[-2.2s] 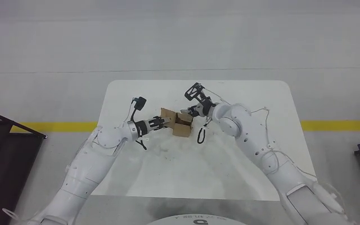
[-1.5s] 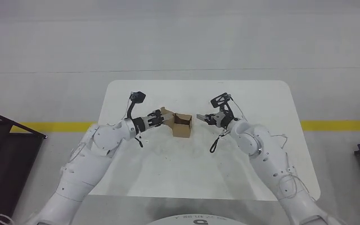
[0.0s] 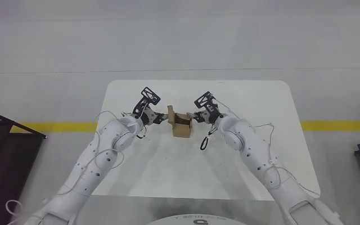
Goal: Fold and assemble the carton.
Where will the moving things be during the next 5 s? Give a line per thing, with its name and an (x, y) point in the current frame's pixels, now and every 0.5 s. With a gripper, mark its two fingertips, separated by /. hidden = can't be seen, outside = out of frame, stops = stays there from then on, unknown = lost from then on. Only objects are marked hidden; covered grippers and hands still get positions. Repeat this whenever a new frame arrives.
brown cardboard box: (181, 124) (182, 124) (183, 126) (183, 129) (183, 131) (182, 131) (183, 132) (183, 132) (186, 136) stops
left gripper: (170, 115)/(170, 117) (177, 119)/(177, 120) (179, 120)/(179, 121) (181, 121)/(180, 122) (181, 122)/(180, 123) (179, 123)/(179, 124) (180, 123)/(179, 124) (180, 123)/(179, 124) (183, 125)/(182, 126) (184, 127)/(184, 128) (185, 129)/(184, 130)
right gripper: (187, 113)/(187, 115) (183, 115)/(183, 116) (185, 116)/(185, 117) (187, 116)/(187, 118) (188, 116)/(188, 118) (190, 122)/(190, 123) (194, 125)/(194, 127) (193, 127)/(193, 128) (191, 128)/(191, 129) (198, 129)/(198, 131) (198, 128)/(198, 129)

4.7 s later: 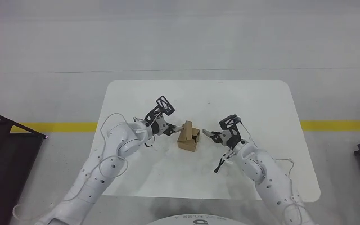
brown cardboard box: (188, 137) (187, 136) (187, 134) (186, 132) (188, 130) stops
right gripper: (203, 129)/(202, 131) (195, 127)/(195, 128) (190, 122)/(190, 124) (188, 121)/(188, 123) (188, 121)/(188, 122) (191, 121)/(191, 122) (195, 122)/(195, 124) stops

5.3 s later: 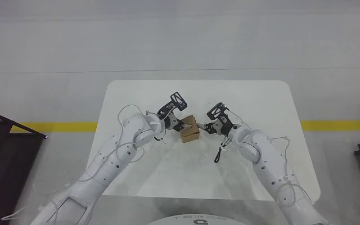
left gripper: (192, 125)/(191, 127) (191, 125)/(190, 126) (189, 125)/(189, 126) (188, 125)/(188, 126) (188, 125)/(187, 126) (187, 124)/(187, 126) (187, 124)/(186, 125) (186, 123)/(186, 124) (184, 123)/(184, 124) (184, 123)/(183, 124) (170, 116)/(170, 118)
right gripper: (197, 123)/(197, 125) (197, 124)/(197, 125) (197, 125)/(197, 126) (198, 123)/(197, 125) (197, 120)/(197, 121) (192, 120)/(192, 121) (191, 118)/(191, 120) (193, 113)/(193, 115) (189, 116)/(189, 117) (193, 112)/(193, 114) (205, 109)/(205, 110)

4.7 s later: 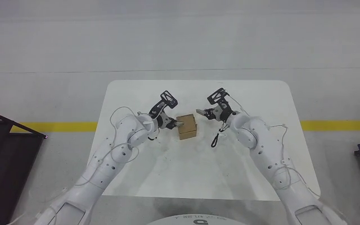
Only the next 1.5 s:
left gripper: (184, 123)/(183, 124) (161, 112)/(161, 114) (138, 102)/(139, 103) (119, 93)/(121, 95)
right gripper: (196, 109)/(196, 111) (211, 109)/(211, 110) (226, 108)/(225, 110) (238, 107)/(237, 109)

